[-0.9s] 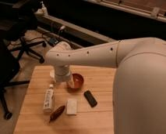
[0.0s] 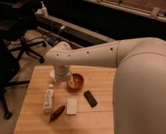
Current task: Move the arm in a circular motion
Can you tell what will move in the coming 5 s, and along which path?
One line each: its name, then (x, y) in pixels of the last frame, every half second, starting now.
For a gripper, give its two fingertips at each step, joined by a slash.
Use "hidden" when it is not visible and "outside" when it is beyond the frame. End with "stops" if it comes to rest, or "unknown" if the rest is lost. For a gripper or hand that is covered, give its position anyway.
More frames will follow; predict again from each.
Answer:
robot's right gripper: (59, 88)/(75, 87) (59, 88)/(75, 87) (59, 88)/(75, 87) (58, 84)/(73, 82) (66, 65)/(81, 63) (88, 59)/(103, 58) (103, 75)/(119, 76) (80, 90)/(96, 87) (48, 94)/(63, 84) (43, 71)/(55, 62) (72, 56)/(85, 50)

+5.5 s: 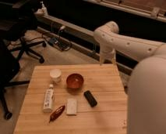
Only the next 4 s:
robot's right gripper: (102, 66)/(117, 66) (101, 93)/(118, 92) (76, 107)/(92, 99) (43, 98)/(57, 85) (52, 60)/(63, 51) (81, 45)/(94, 39) (112, 54)/(128, 52) (105, 80)/(122, 79) (83, 105)/(100, 98)

